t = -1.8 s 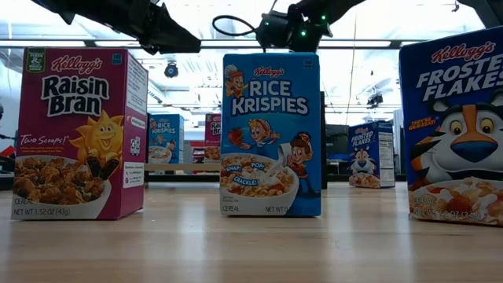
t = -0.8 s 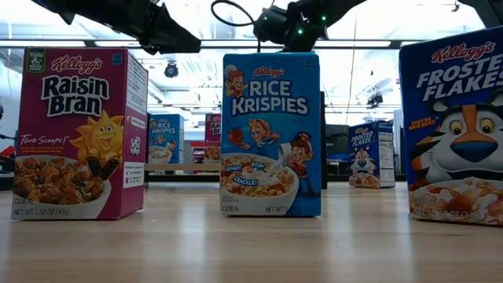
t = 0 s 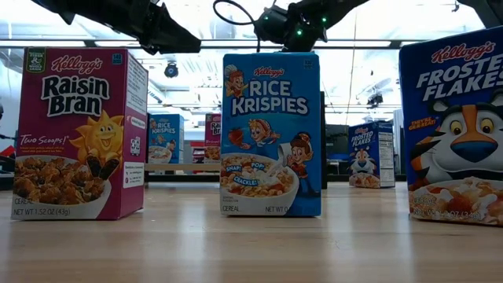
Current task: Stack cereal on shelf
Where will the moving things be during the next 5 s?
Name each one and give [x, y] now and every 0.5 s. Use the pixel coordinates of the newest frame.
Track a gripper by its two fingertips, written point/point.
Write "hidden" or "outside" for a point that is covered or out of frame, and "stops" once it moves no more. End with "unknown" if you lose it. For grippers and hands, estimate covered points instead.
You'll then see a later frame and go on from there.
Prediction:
robot's left gripper: [199, 48]/[199, 44] [199, 48]/[199, 44] [199, 49]/[199, 43] [197, 55]/[197, 48] [203, 75]/[204, 68] [219, 93]/[222, 93] [217, 125]/[217, 125] [213, 133]/[213, 133] [221, 133]/[221, 133] [230, 135]/[230, 135] [229, 134]/[229, 134]
robot's right gripper: [260, 115]/[260, 115] [261, 116]/[262, 116] [258, 108]/[258, 108] [258, 103]/[258, 103] [253, 94]/[253, 94] [275, 55]/[275, 55] [284, 54]/[284, 54] [284, 59]/[284, 59] stops

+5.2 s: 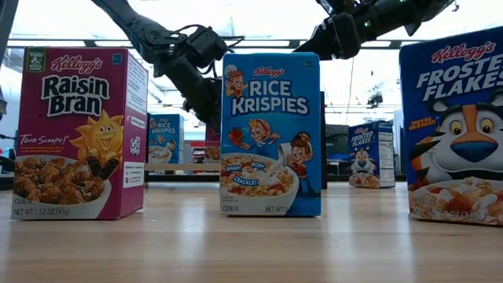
robot's left gripper: [231, 132]/[231, 132] [230, 94]/[230, 94] [228, 49]/[228, 49] [199, 33]/[199, 27] [122, 11]/outside outside outside outside outside outside outside
robot's right gripper: [284, 59]/[284, 59] [284, 59]/[284, 59] [281, 42]/[281, 42] [282, 21]/[282, 21] stops

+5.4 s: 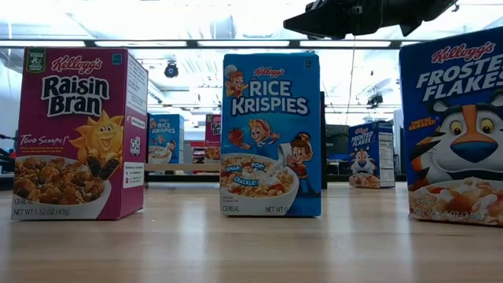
light blue Rice Krispies box: hidden hidden hidden [155, 17] [171, 48] [163, 95] [158, 117] [159, 124] [158, 133] stops
robot's left gripper: outside outside outside outside [181, 22]/[175, 16] [160, 90]/[155, 88] [164, 102]/[159, 100] [161, 113]/[157, 112] [164, 117]/[160, 116] [163, 117]/[158, 116] [157, 110]/[151, 108]
robot's right gripper: [284, 23]/[284, 24] [284, 23]/[284, 24] [285, 26]/[285, 26] [307, 13]/[307, 13] [322, 13]/[322, 13] [332, 17]/[331, 17] [333, 21]/[332, 21] [332, 21]/[331, 21] [328, 19]/[328, 19] [328, 18]/[328, 19] [324, 16]/[324, 16]

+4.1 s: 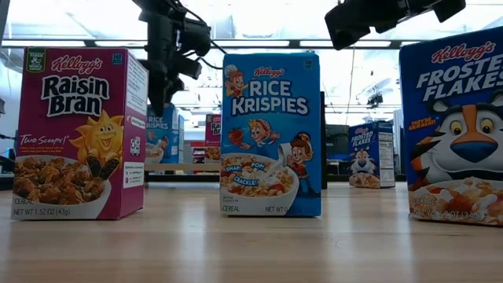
robot's left gripper: [163, 117]/[159, 116] [163, 117]/[157, 115] [160, 105]/[155, 103] [181, 79]/[177, 73] [195, 39]/[185, 28] [196, 62]/[186, 50] [204, 58]/[196, 48] [205, 77]/[198, 73] [190, 47]/[185, 46] [173, 55]/[173, 55] [173, 58]/[174, 58]
robot's right gripper: [328, 18]/[328, 19] [328, 18]/[328, 19] [322, 18]/[322, 18] [320, 13]/[320, 13] [319, 9]/[318, 9] [316, 2]/[316, 3] [311, 7]/[311, 8] [305, 12]/[305, 12] [287, 28]/[287, 28] [281, 35]/[281, 35] [286, 31]/[286, 32]

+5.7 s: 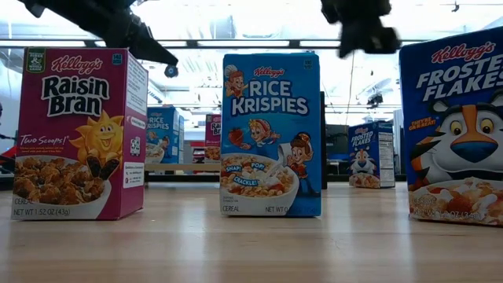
dark blue Frosted Flakes box: [372, 155] [372, 155] [372, 155] [371, 154] [371, 152] [363, 131] [337, 76] [296, 24] hidden hidden hidden
robot's left gripper: [177, 61]/[177, 62] [179, 46]/[179, 46] stops
robot's right gripper: [342, 58]/[342, 59] [385, 100]/[386, 100] [359, 110]/[372, 111] [355, 129]/[369, 128] [362, 140]/[371, 139] [363, 122]/[369, 122] [334, 64]/[341, 66] [285, 11]/[290, 17] [272, 83]/[271, 84] [275, 106]/[273, 105] [275, 117]/[272, 117]

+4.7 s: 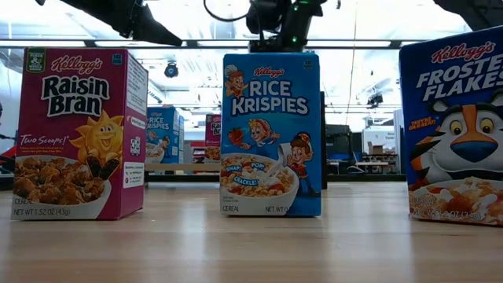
robot's right gripper: [274, 107]/[272, 107] [275, 117]/[273, 117] [271, 119]/[268, 118] [270, 116]/[267, 115] [270, 109]/[268, 110] [271, 112]/[269, 112] [273, 112]/[272, 113] [273, 113]/[271, 113] [275, 112]/[273, 111] [273, 107]/[272, 106] [250, 92]/[251, 91]

